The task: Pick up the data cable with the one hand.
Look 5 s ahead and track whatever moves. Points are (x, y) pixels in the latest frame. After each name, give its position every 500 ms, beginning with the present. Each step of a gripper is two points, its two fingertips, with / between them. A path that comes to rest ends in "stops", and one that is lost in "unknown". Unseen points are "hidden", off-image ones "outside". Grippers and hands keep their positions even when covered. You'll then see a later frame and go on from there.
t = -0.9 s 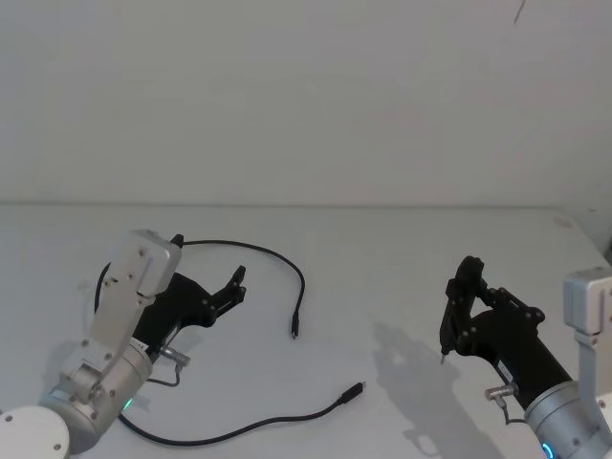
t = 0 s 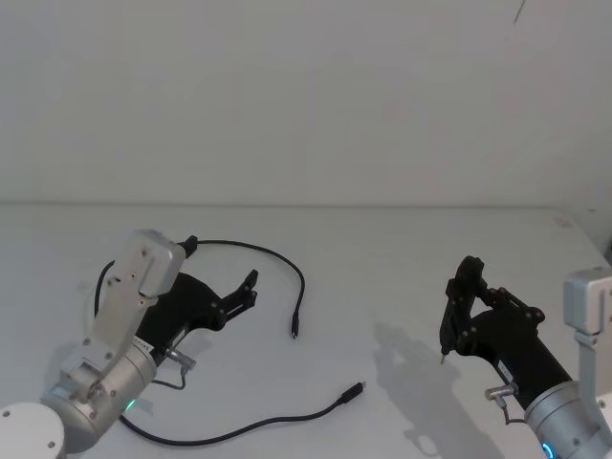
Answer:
black data cable: (212, 342) (212, 342) (212, 342) (212, 340) (212, 339) (212, 339) (212, 340) (213, 337) (215, 329) stops
black tester screwdriver: (459, 305) (459, 305) (459, 305) (459, 302) (459, 300) (459, 301) (459, 304) (459, 305) (456, 301) (439, 285) (419, 273)
robot's left gripper: (199, 236)/(257, 272) (229, 256)/(282, 297) (248, 305)/(290, 355) (248, 373)/(276, 430) (259, 396)/(283, 454) (272, 399)/(292, 446) (277, 408)/(287, 430) (280, 399)/(281, 402) (285, 379)/(287, 383) (287, 373)/(289, 377) (288, 372)/(289, 376)
robot's right gripper: (454, 279)/(472, 275) (454, 279)/(472, 275) (454, 279)/(472, 275) (454, 279)/(472, 275) (454, 279)/(472, 275) (454, 279)/(472, 275) (454, 279)/(472, 275) (454, 279)/(472, 275) (453, 279)/(472, 274) (438, 256)/(456, 253) (418, 245)/(436, 243)

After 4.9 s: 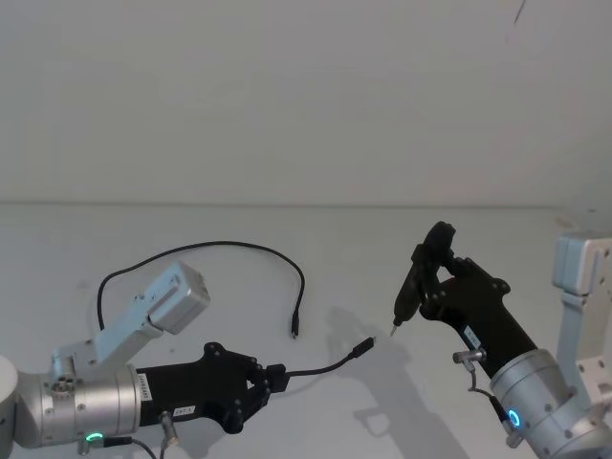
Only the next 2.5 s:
black data cable: (217, 325) (217, 325) (214, 324) (211, 322) (205, 321) (206, 317)
black tester screwdriver: (422, 273) (409, 273) (403, 273) (398, 273) stops
robot's left gripper: (288, 372)/(290, 376) (288, 371)/(290, 375) (288, 371)/(290, 375) (278, 364)/(280, 368) (270, 364)/(272, 368) (278, 352)/(280, 356)
robot's right gripper: (421, 245)/(439, 243) (408, 245)/(426, 243) (400, 244)/(418, 242) stops

